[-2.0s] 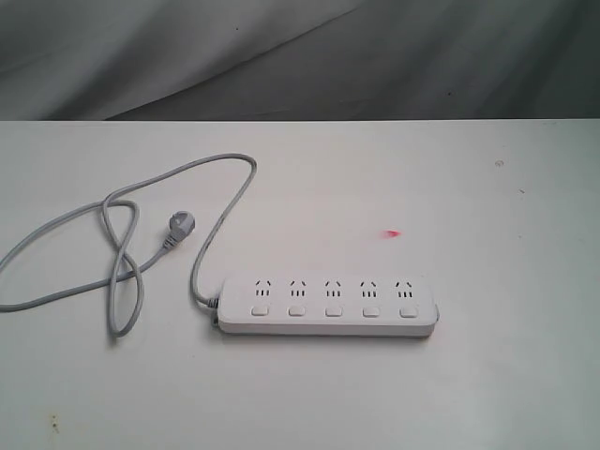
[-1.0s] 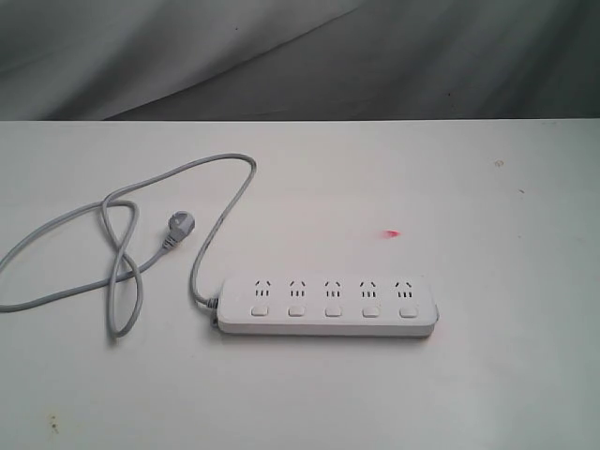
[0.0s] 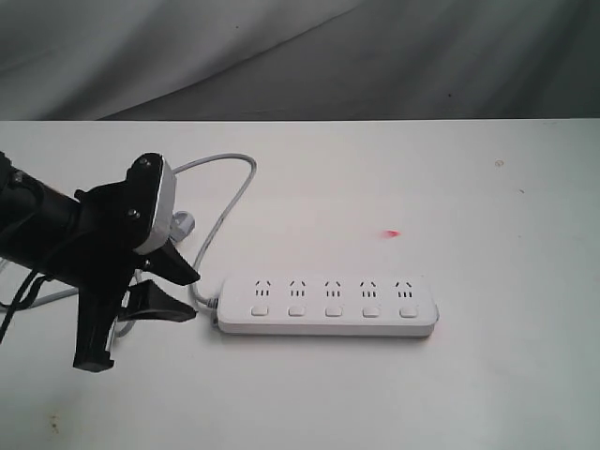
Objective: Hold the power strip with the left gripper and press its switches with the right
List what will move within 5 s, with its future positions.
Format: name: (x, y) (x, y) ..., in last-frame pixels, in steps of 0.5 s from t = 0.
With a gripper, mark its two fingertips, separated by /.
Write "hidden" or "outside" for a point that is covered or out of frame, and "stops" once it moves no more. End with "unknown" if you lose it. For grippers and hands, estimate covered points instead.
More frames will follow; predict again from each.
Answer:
left gripper: (199, 278)/(196, 314) (217, 246)/(214, 316) (234, 242)/(232, 313) (236, 264)/(232, 334) (237, 264)/(234, 333) (239, 269)/(237, 338) (239, 274)/(237, 337) stops

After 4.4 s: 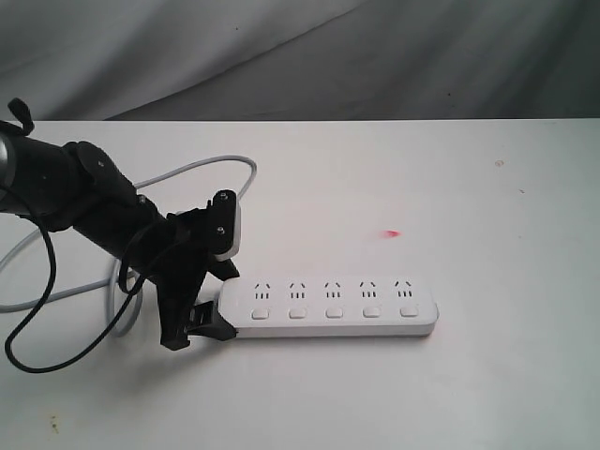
right gripper: outside outside outside (371, 201)/(372, 205) (309, 242)/(310, 247) (270, 266)/(271, 270) (249, 287)/(250, 291) (247, 301)/(247, 305) (242, 291)/(242, 294) (244, 295)/(245, 299) (245, 306)/(245, 310)

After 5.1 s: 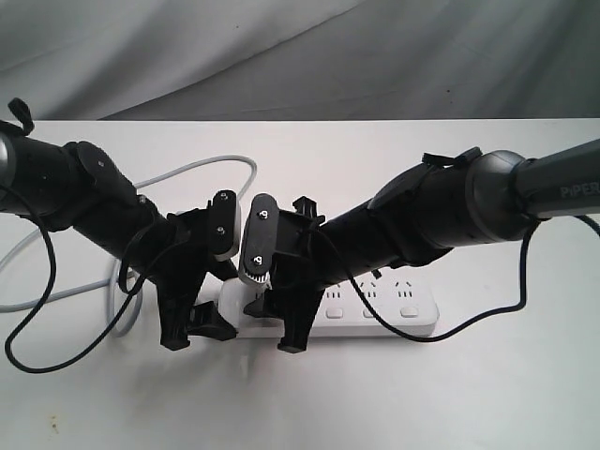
right gripper: (245, 308)/(245, 312) (245, 308)/(245, 312) (242, 308)/(242, 312) (245, 310)/(245, 314) (262, 303)/(262, 307) (279, 298)/(279, 301) (282, 305)/(282, 309) (282, 307)/(282, 311) (282, 309)/(282, 312) (284, 309)/(284, 313) (309, 299)/(309, 303)

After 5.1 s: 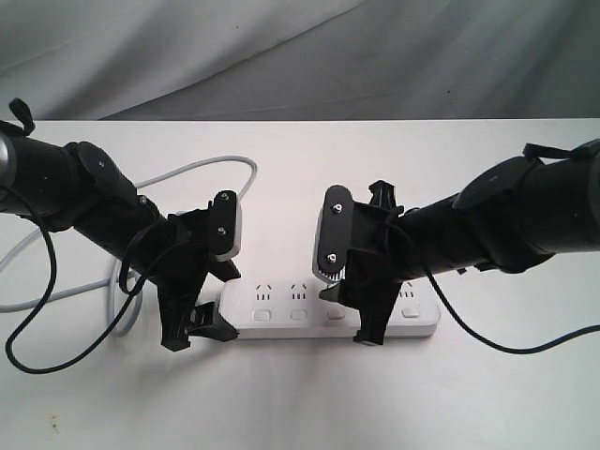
right gripper: (320, 293)/(320, 297) (323, 306)/(323, 309) (324, 309)/(324, 313) (323, 307)/(323, 311) (331, 298)/(331, 302) (350, 279)/(350, 283) (353, 288)/(353, 292) (355, 297)/(356, 301) (361, 302)/(362, 306) (355, 304)/(355, 307) (358, 281)/(358, 285)

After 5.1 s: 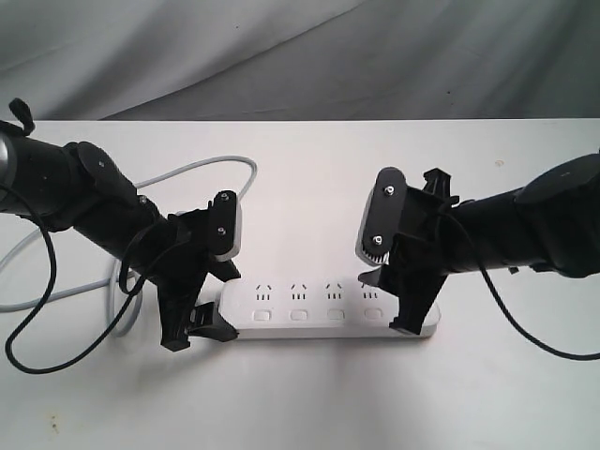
right gripper: (359, 277)/(359, 280) (375, 286)/(375, 290) (391, 296)/(391, 300) (397, 302)/(397, 306) (398, 306)/(398, 309) (406, 306)/(406, 309) (404, 306)/(404, 309) (411, 269)/(412, 273) (466, 244)/(466, 248) (570, 228)/(571, 238) outside

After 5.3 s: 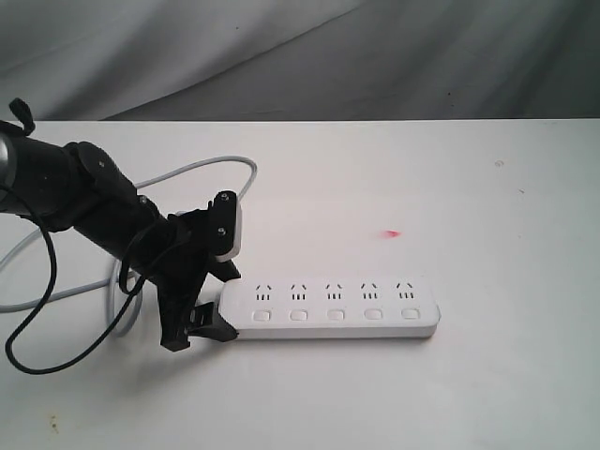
left gripper: (239, 276)/(237, 335) (239, 276)/(237, 335) (239, 276)/(237, 335) (239, 276)/(237, 335) (239, 276)/(237, 335) (239, 276)/(237, 335) (238, 272)/(237, 332) (228, 220)/(233, 301) outside outside outside

